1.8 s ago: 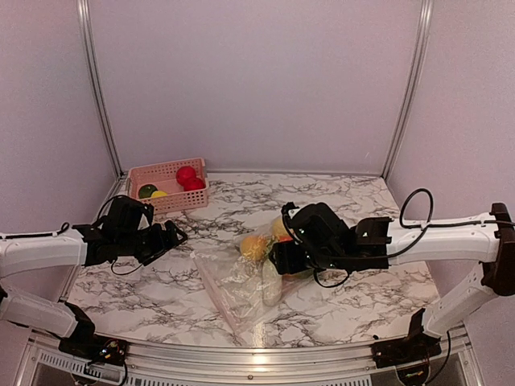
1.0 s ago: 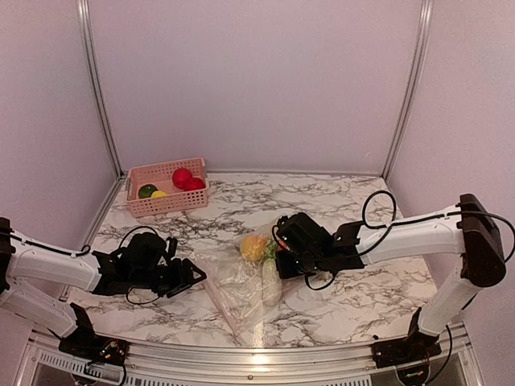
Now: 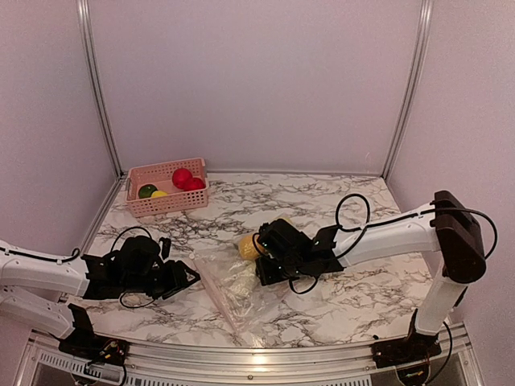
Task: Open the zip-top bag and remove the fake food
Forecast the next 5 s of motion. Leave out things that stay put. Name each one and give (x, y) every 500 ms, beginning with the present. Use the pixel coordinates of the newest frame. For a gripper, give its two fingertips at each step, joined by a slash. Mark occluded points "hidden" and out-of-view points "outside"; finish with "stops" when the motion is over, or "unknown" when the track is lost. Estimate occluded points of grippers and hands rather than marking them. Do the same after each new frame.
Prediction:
clear zip-top bag: (255, 273) (255, 274) (257, 273) (260, 272) (264, 271) (268, 269) (267, 269) (265, 271) (259, 273) stops
white radish with green leaves: (248, 278) (245, 274) (245, 274) (245, 275) (245, 275) (245, 274) (245, 274) (241, 274) (221, 281) (195, 280) (177, 270)
robot's left gripper: (187, 284)/(199, 277) (190, 292)/(202, 287) (205, 293)/(217, 288) (214, 293)/(228, 290) (218, 294)/(234, 291) (227, 295)/(245, 294) (228, 294)/(242, 294) (220, 294)/(235, 294) (201, 300)/(215, 301) (173, 298)/(187, 298) (158, 288)/(173, 287)
robot's right gripper: (257, 272)/(275, 268) (254, 260)/(266, 257) (256, 266)/(264, 264) (254, 266)/(262, 264) (252, 268)/(260, 266) (251, 270)/(259, 268) (250, 270)/(260, 267) (254, 257)/(271, 254) (260, 256)/(277, 253) stops

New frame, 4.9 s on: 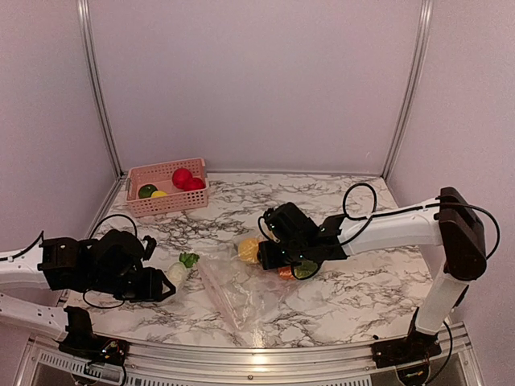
white radish with green leaves: (178, 274) (168, 238) (164, 209) (160, 181) (160, 173) (165, 183) stops
robot's left gripper: (159, 292)/(174, 290) (152, 262)/(167, 258) (146, 221)/(161, 215) (147, 189)/(159, 182) (154, 182)/(165, 174) (159, 184)/(171, 175) (156, 182)/(172, 169) (156, 192)/(173, 179) (169, 244)/(188, 234) (175, 277)/(192, 270) (193, 287)/(201, 284)
robot's right gripper: (259, 256)/(275, 254) (259, 253)/(276, 250) (258, 244)/(278, 241) (264, 240)/(286, 237) (270, 237)/(292, 234) (276, 242)/(298, 238) (275, 243)/(297, 239) (274, 245)/(297, 241) (271, 247)/(293, 243) (257, 240)/(276, 237) (254, 234)/(266, 232)

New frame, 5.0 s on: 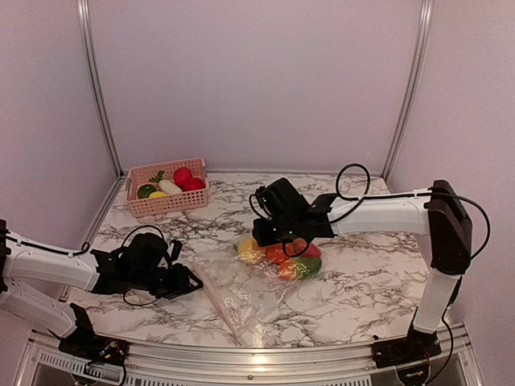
yellow-orange peach: (251, 251) (251, 251) (251, 251) (249, 254) (247, 258) (245, 266) (244, 267) (244, 267) (242, 268) (236, 272) (226, 277)
orange fruit: (276, 251) (278, 251) (278, 251) (279, 251) (281, 252) (286, 255) (289, 255) (285, 256) (285, 258) hidden hidden
robot's left gripper: (194, 288)/(202, 285) (205, 290)/(210, 288) (212, 287)/(218, 284) (211, 286)/(218, 283) (211, 286)/(218, 283) (211, 285)/(218, 281) (211, 284)/(218, 281) (211, 283)/(218, 280) (212, 283)/(219, 280) (213, 283)/(222, 279) (210, 284)/(226, 278)
robot's right gripper: (254, 234)/(266, 232) (255, 236)/(265, 234) (255, 237)/(264, 236) (252, 238)/(261, 237) (252, 236)/(259, 235) (259, 259)/(266, 257) (252, 244)/(263, 242) (245, 252)/(255, 250) (248, 252)/(258, 250) (246, 263)/(259, 259) (241, 270)/(261, 263)

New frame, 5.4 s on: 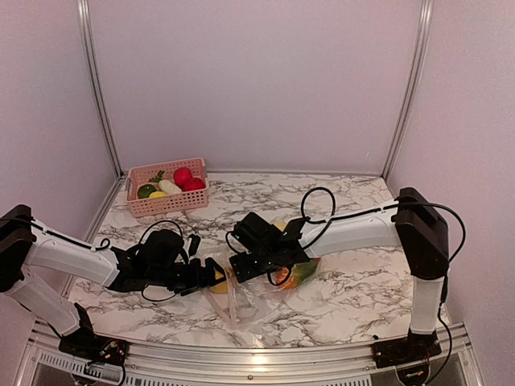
yellow-orange peach: (218, 280) (214, 282) (210, 283) (205, 285) (204, 290) (202, 295) (200, 297) (196, 297) (187, 276) (177, 231) (164, 183)
robot's left gripper: (207, 284)/(228, 276) (205, 282)/(228, 274) (202, 279)/(222, 273) (196, 283)/(216, 278) (196, 289)/(216, 285) (192, 294)/(213, 290) (191, 297)/(213, 294) (186, 299)/(207, 297) (176, 277)/(197, 274) (165, 233)/(186, 224) (153, 186)/(173, 174)
robot's right gripper: (234, 272)/(258, 263) (230, 276)/(256, 265) (230, 276)/(257, 265) (231, 275)/(257, 265) (232, 273)/(259, 264) (233, 273)/(259, 263) (235, 271)/(261, 262) (238, 270)/(265, 261) (243, 268)/(270, 260) (240, 257)/(269, 248) (257, 247)/(289, 240)

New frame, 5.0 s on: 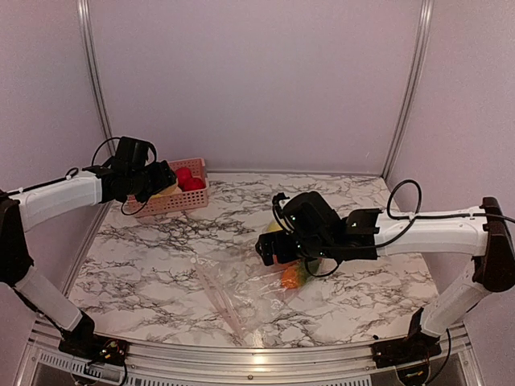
yellow-orange peach: (164, 183) (160, 176) (166, 175) (169, 173) stops
robot's left gripper: (154, 188)/(174, 176) (148, 182)/(165, 171) (144, 178)/(165, 165) (142, 179)/(164, 163) (144, 202)/(166, 186) (164, 253)/(182, 243) (179, 284)/(187, 280) (201, 295)/(205, 292) (216, 295)/(219, 292) stops
robot's right gripper: (256, 248)/(288, 240) (260, 244)/(292, 238) (267, 245)/(300, 238) (273, 242)/(305, 236) (277, 242)/(309, 236) (287, 250)/(314, 245) (288, 251)/(315, 246) (287, 253)/(314, 248) (287, 254)/(314, 249) (296, 253)/(314, 251) (300, 259)/(310, 257)

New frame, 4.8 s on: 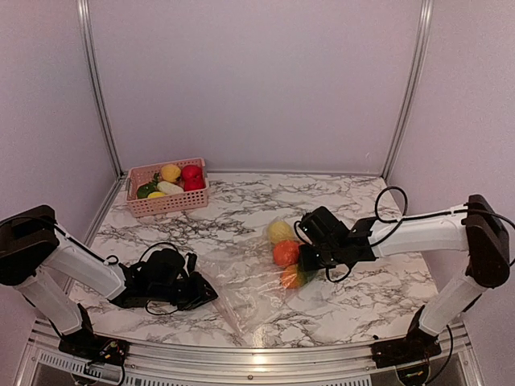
green and orange mango: (299, 273) (293, 280) (291, 281) (290, 280) (281, 280) (272, 281) (273, 281) (262, 284) (254, 285) stops
robot's right gripper: (300, 259)/(313, 256) (288, 264)/(307, 260) (296, 257)/(312, 255) (308, 263)/(314, 263) (300, 270)/(313, 268) (289, 275)/(313, 270) (287, 263)/(296, 261) (275, 279)/(288, 275) (267, 284)/(291, 277) (262, 269)/(273, 266) (254, 275)/(264, 272)

